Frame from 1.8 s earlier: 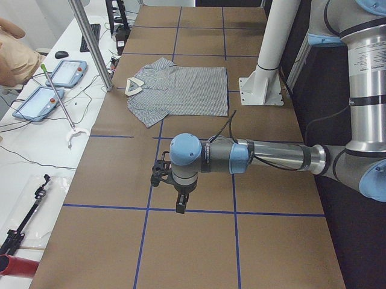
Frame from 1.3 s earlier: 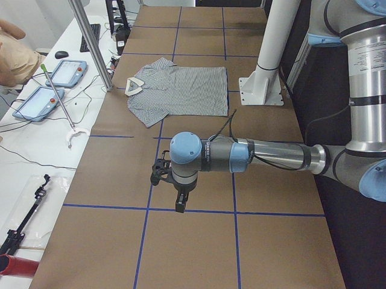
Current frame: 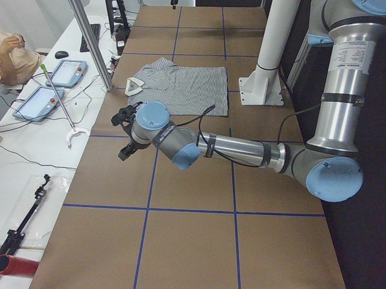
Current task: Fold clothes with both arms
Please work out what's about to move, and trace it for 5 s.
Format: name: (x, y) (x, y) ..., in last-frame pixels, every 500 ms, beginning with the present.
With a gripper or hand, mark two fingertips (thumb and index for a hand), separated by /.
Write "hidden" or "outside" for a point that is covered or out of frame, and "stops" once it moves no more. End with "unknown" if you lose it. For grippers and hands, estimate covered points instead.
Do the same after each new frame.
person's hand: (17, 45)/(19, 39) (15, 45)/(18, 39) (14, 44)/(16, 40) (13, 44)/(15, 39) (11, 43)/(13, 38) stops
robot's left gripper: (126, 156)/(143, 142) (137, 148)/(151, 135) (140, 144)/(153, 131) stops
robot's right gripper: (174, 11)/(172, 7) (163, 27)/(164, 23) (161, 50)/(162, 47) (162, 58)/(162, 55) (162, 61)/(163, 57) (162, 61)/(163, 59) (158, 60)/(158, 60) (155, 66)/(155, 66) (155, 74)/(155, 74) (156, 76)/(156, 76) (150, 73)/(154, 67)

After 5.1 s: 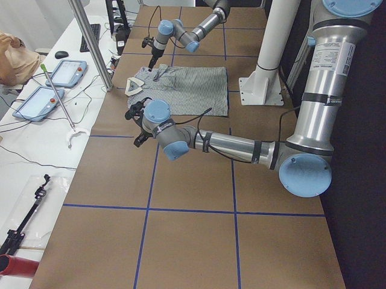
robot's left gripper: (140, 143)/(153, 130) (140, 142)/(153, 129) (140, 141)/(153, 128) (140, 141)/(153, 128) (139, 141)/(153, 128) (140, 141)/(153, 128) (140, 141)/(153, 128) (140, 142)/(154, 129) (142, 137)/(154, 124) (149, 120)/(152, 112) (148, 123)/(150, 115)
robot's right gripper: (150, 71)/(154, 65) (152, 67)/(154, 63) (157, 66)/(158, 63) (159, 67)/(160, 64) (159, 66)/(159, 66) (163, 68)/(163, 68) (168, 73)/(168, 73) (173, 72)/(173, 70) (171, 58)/(172, 53) (163, 39)/(162, 33) (163, 33)/(162, 28)

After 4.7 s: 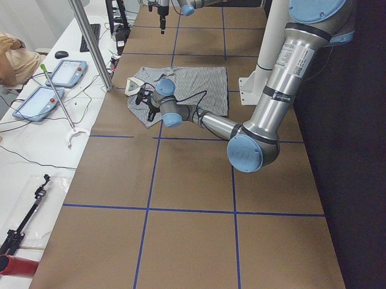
robot's left gripper: (149, 120)/(152, 112) (146, 125)/(149, 117) (144, 128)/(147, 121) (146, 126)/(146, 124) (145, 116)/(145, 115) (146, 97)/(146, 97) (150, 94)/(150, 94) (151, 93)/(154, 84) (160, 94)/(164, 83) (181, 102)/(185, 90) (208, 112)/(210, 101)
robot's right gripper: (163, 35)/(162, 30) (163, 33)/(162, 28) (164, 33)/(162, 28) (164, 33)/(163, 28) (163, 33)/(163, 28) (163, 33)/(162, 28) (163, 33)/(162, 28) (163, 33)/(163, 28) (170, 40)/(172, 35) (196, 53)/(199, 49) (214, 57)/(217, 53)

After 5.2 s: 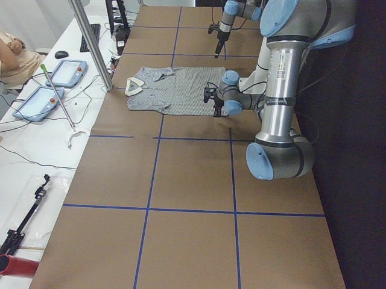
robot's left gripper: (214, 116)/(215, 107) (220, 119)/(220, 111) (224, 118)/(224, 112) (225, 117)/(225, 112) (225, 117)/(225, 113) (226, 116)/(226, 114) (226, 115)/(226, 114) (226, 112)/(226, 112) stops
robot's right gripper: (216, 59)/(218, 54) (216, 59)/(219, 54) (216, 59)/(218, 54) (216, 59)/(218, 54) (216, 59)/(218, 54) (216, 59)/(218, 54) (215, 59)/(218, 54) (215, 63)/(217, 59) (218, 67)/(219, 63) (221, 68)/(222, 66) (221, 69)/(222, 67)

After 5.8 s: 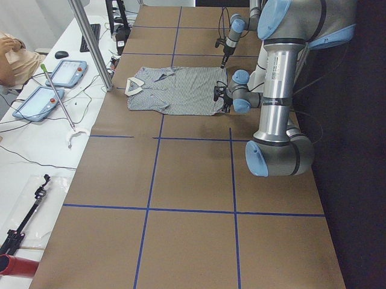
striped polo shirt: (177, 91) (180, 91) (183, 90) (185, 90) (183, 90) stops
robot's left gripper: (223, 110)/(223, 110) (229, 94)/(229, 94) (236, 70)/(236, 69) (200, 75)/(200, 75) (170, 87)/(170, 87) (160, 100)/(160, 100) (159, 109)/(159, 109) (161, 112)/(163, 108) (171, 111)/(176, 100) (193, 116)/(195, 105) (200, 115)/(201, 109)
robot's right gripper: (222, 68)/(222, 68) (227, 54)/(227, 54) (232, 33)/(232, 33) (210, 36)/(210, 36) (185, 47)/(185, 46) (172, 60)/(172, 60) (169, 64)/(169, 64) (167, 64)/(168, 62) (166, 54)/(167, 47) (167, 51)/(168, 44) (167, 50)/(168, 44)

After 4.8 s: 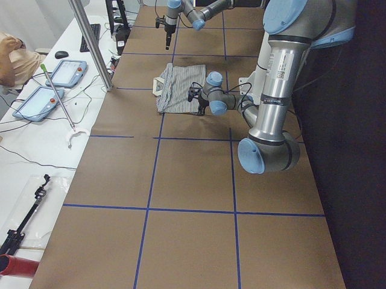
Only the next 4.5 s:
striped polo shirt: (181, 89) (181, 89) (181, 90) (180, 90) (176, 93) (166, 101) (159, 106) (158, 106) stops
person's hand: (15, 44)/(19, 40) (15, 44)/(19, 39) (14, 44)/(19, 39) (14, 44)/(19, 40) (14, 44)/(18, 39) (13, 42)/(17, 37) (13, 41)/(16, 35) (13, 40)/(13, 33) (13, 38)/(11, 31) (13, 37)/(10, 30)
robot's left gripper: (198, 115)/(199, 109) (201, 115)/(202, 109) (203, 113)/(203, 112) (201, 112)/(201, 112) (179, 118)/(179, 118) (144, 123)/(144, 123) (124, 128)/(125, 127) (125, 127)/(132, 119) (127, 126)/(135, 116) (128, 126)/(136, 116)
robot's right gripper: (167, 50)/(168, 44) (167, 51)/(168, 44) (167, 50)/(168, 44) (167, 51)/(168, 44) (167, 51)/(168, 44) (167, 51)/(168, 44) (168, 52)/(169, 46) (165, 66)/(169, 61) (159, 82)/(164, 78) (160, 87)/(164, 84)

